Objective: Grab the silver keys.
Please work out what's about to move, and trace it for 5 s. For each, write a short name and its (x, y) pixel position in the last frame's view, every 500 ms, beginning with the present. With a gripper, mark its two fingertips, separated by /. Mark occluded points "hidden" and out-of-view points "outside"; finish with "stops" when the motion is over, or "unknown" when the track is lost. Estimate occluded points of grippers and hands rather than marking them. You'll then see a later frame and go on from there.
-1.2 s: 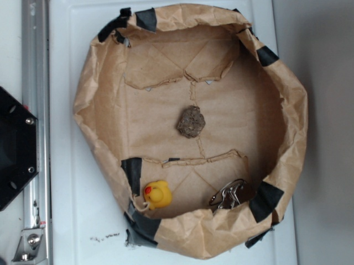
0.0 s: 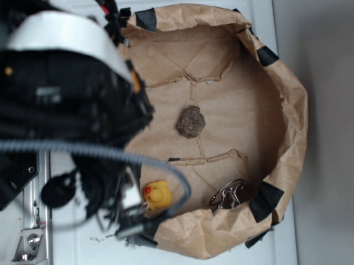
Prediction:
robot's right gripper: (103, 112)/(128, 178) (142, 106)/(173, 155) (170, 108)/(201, 152) (188, 126)/(216, 168) (193, 128)/(219, 172) (193, 128)/(219, 172) (196, 143)/(217, 184) (199, 137)/(219, 177) (199, 153)/(217, 195) (204, 171)/(220, 214) (215, 175)/(229, 210)

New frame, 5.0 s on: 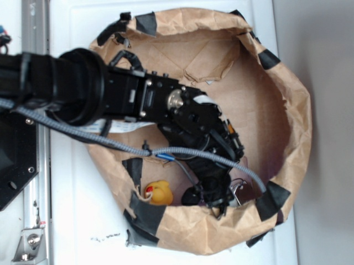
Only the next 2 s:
silver keys: (229, 195) (225, 188) (217, 181) (204, 152) (208, 138)
robot's right gripper: (215, 175)/(229, 210) (217, 182)/(224, 200) (203, 159)/(211, 171) (185, 120)/(196, 132) (175, 117)/(187, 130)

